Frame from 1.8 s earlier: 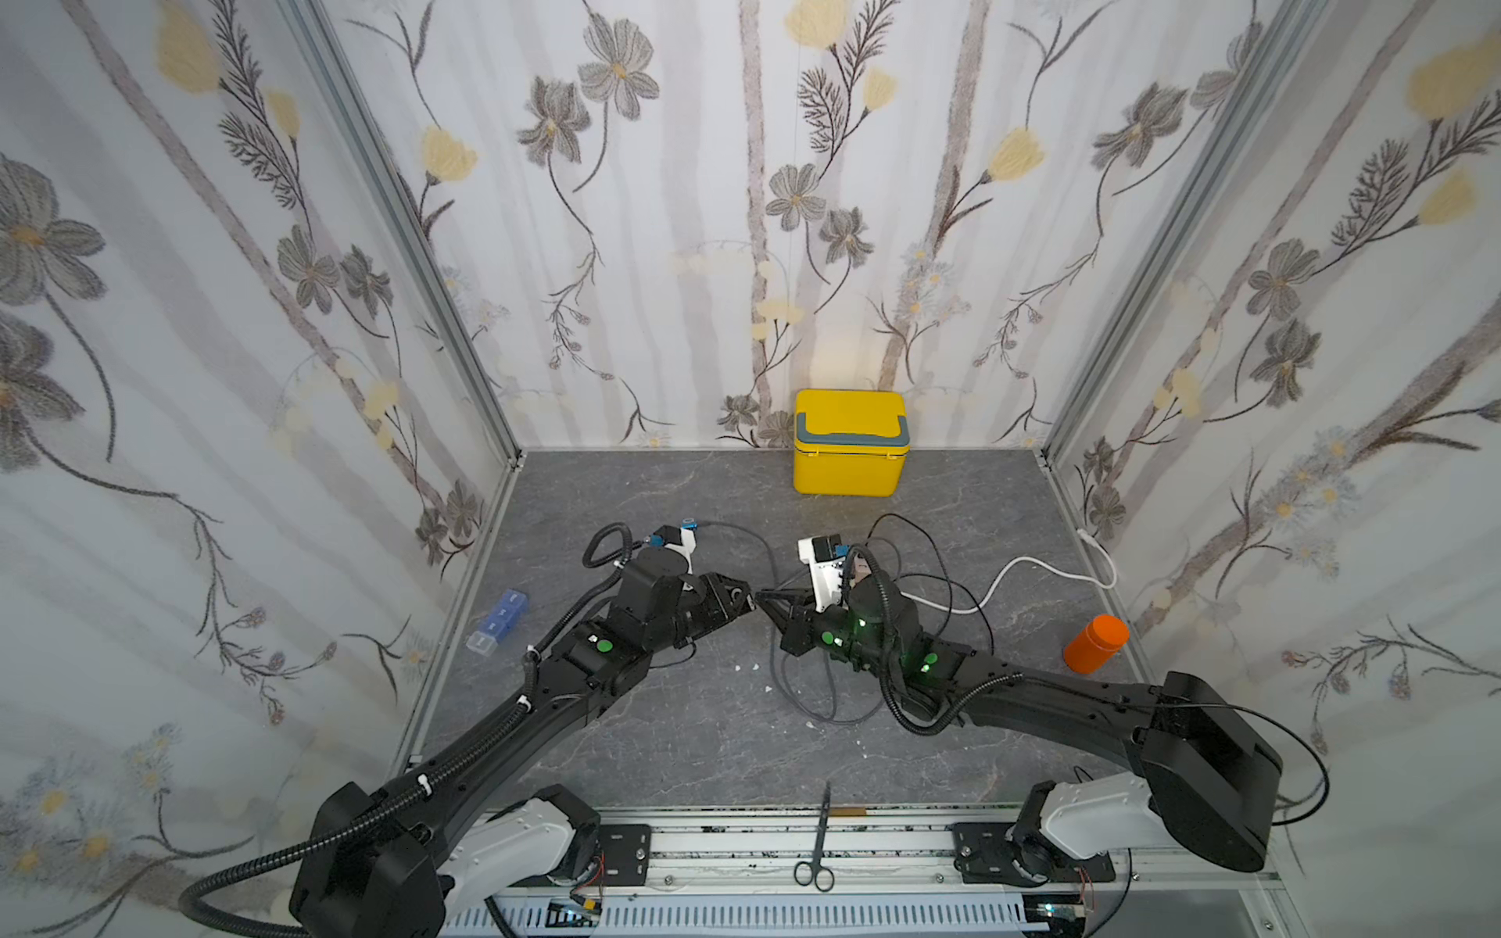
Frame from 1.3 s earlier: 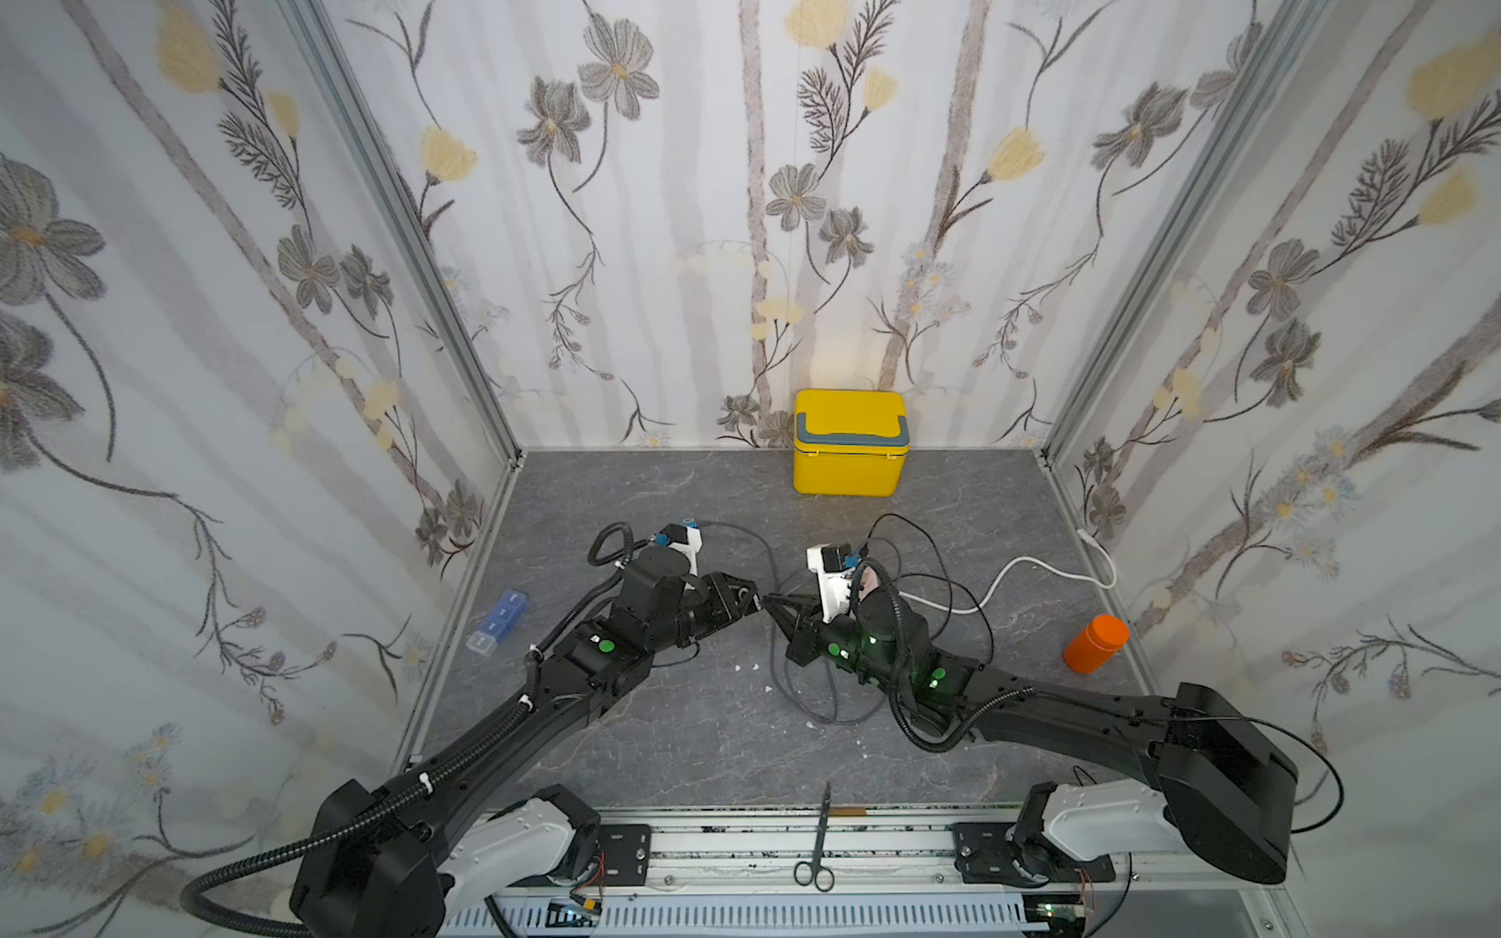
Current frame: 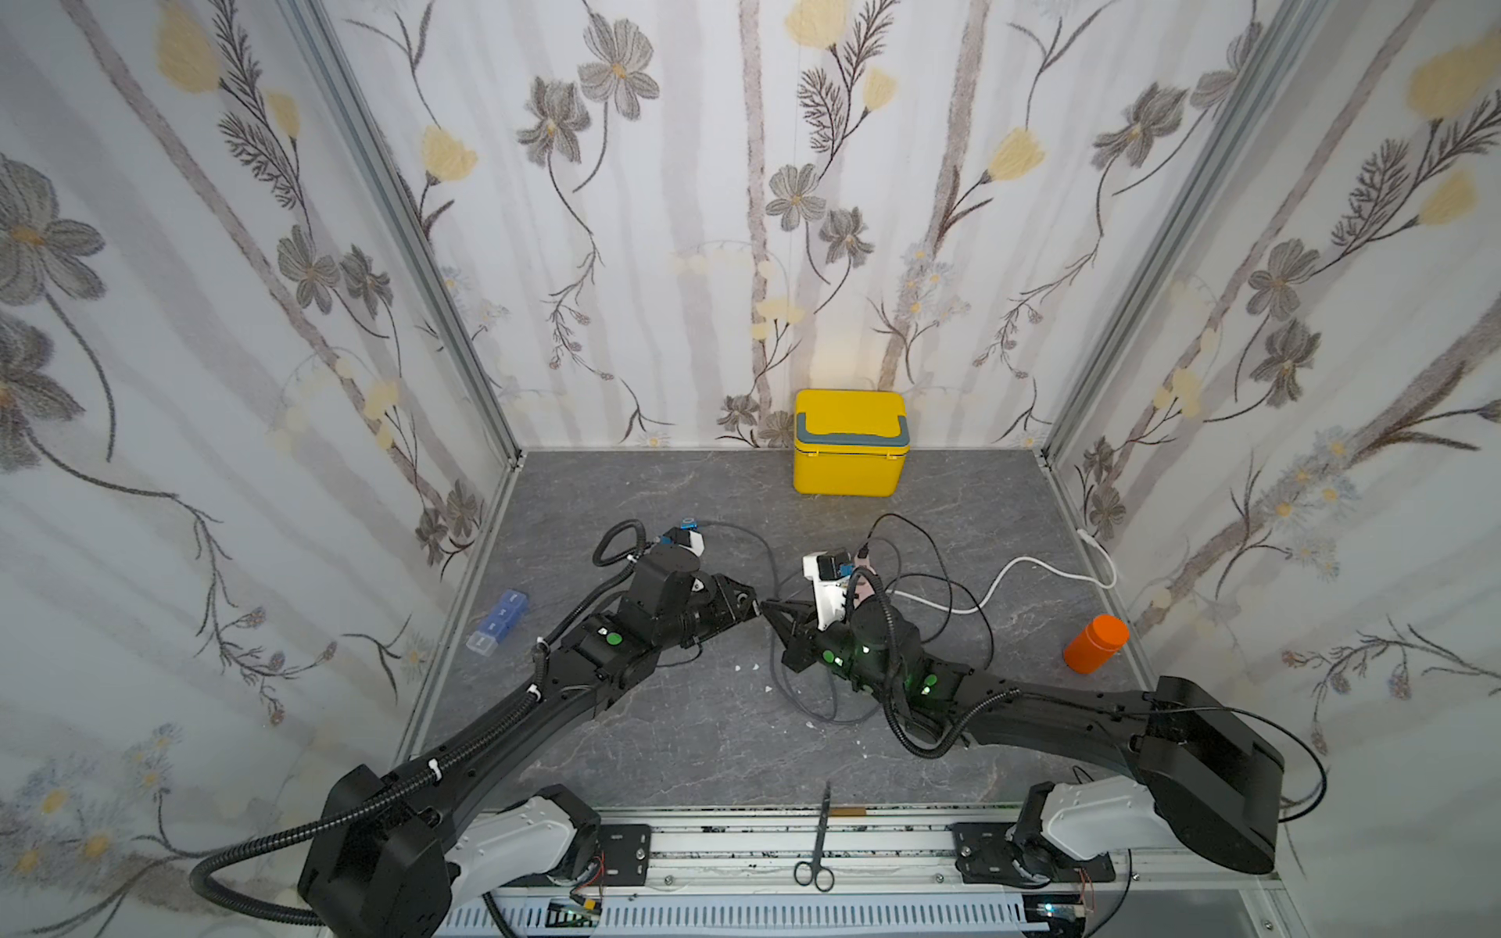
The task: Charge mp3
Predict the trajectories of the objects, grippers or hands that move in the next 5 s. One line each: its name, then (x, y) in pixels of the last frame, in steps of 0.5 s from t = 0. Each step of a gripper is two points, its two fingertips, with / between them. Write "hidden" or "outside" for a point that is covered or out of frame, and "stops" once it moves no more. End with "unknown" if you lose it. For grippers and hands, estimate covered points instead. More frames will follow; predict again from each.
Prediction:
small black mp3 player: (743, 600) (746, 586) (738, 605) (747, 587) (755, 560) (741, 560) hidden hidden hidden hidden hidden
robot's left gripper: (744, 599)/(757, 592) (747, 584)/(759, 578) (738, 605)/(751, 598) (746, 586)/(759, 581) (753, 548)/(765, 544) (707, 566)/(722, 562) (644, 614)/(659, 609) (642, 632)/(656, 627) (639, 611)/(654, 607) (588, 603)/(603, 597) (609, 594)/(623, 588)
robot's right gripper: (758, 611)/(759, 611) (762, 596)/(762, 596) (750, 614)/(750, 614) (754, 601)/(758, 599) (751, 627)/(769, 615) (758, 603)/(780, 586) (818, 530)/(843, 520) (895, 528)/(924, 529) (918, 533)/(948, 535) (935, 527)/(968, 531) (942, 528)/(975, 532)

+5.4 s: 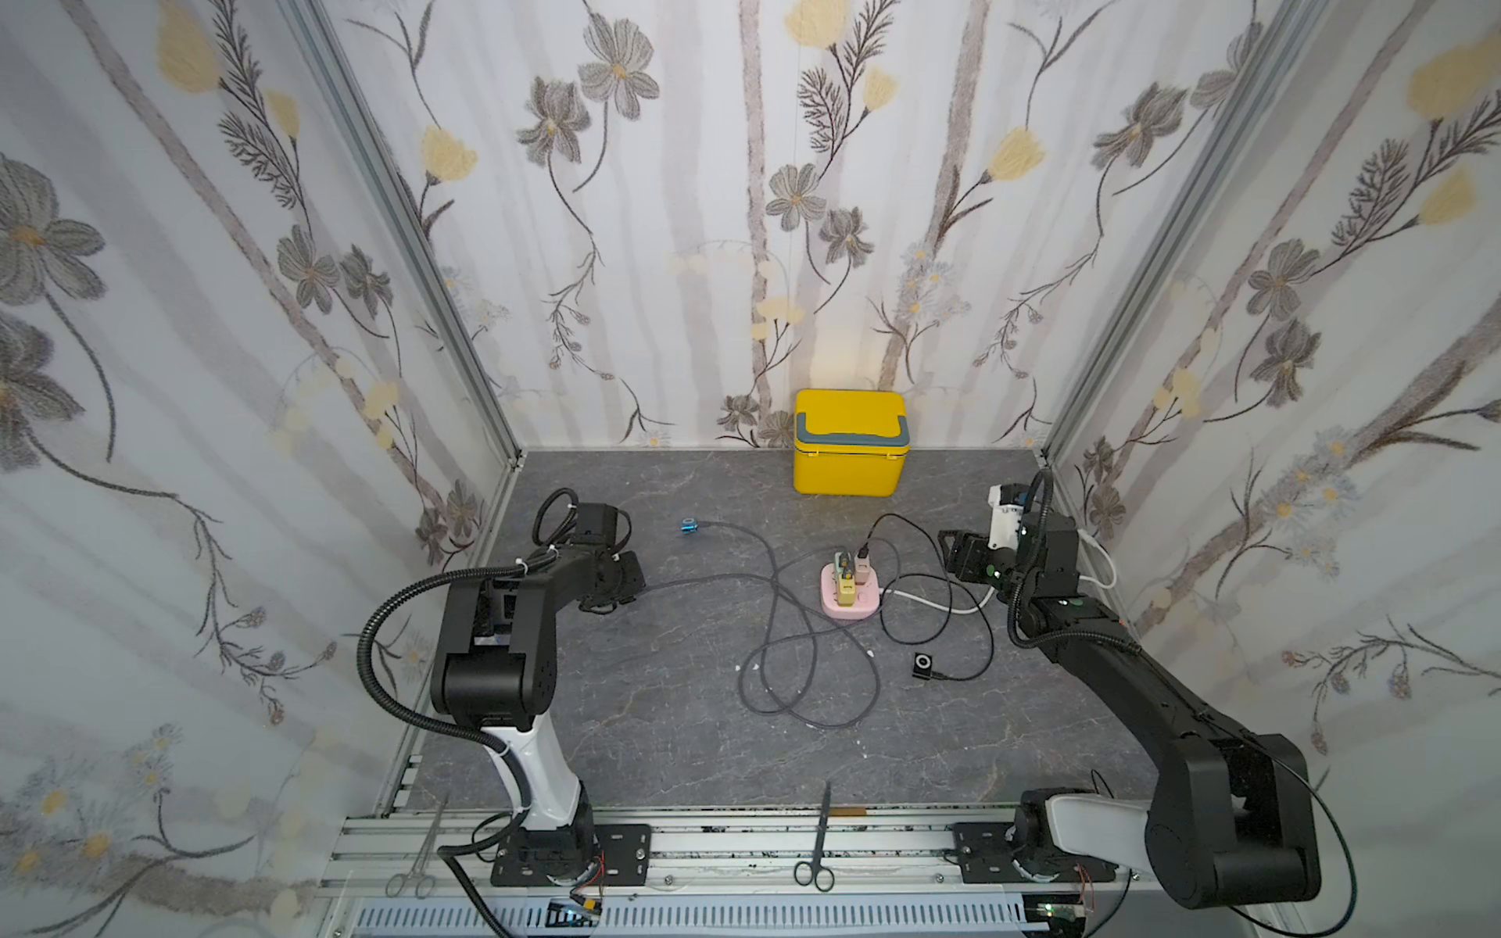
robot's left gripper: (617, 590)/(635, 583) (624, 557)/(656, 551) (599, 507)/(655, 508) (549, 544)/(609, 538) (533, 573)/(589, 557) (542, 560)/(597, 548) (558, 573)/(612, 564) (579, 573)/(634, 570) stops
robot's right gripper: (943, 529)/(977, 532) (945, 541)/(978, 545) (960, 541)/(996, 546) (972, 547)/(1026, 554) (977, 566)/(1032, 572) stops

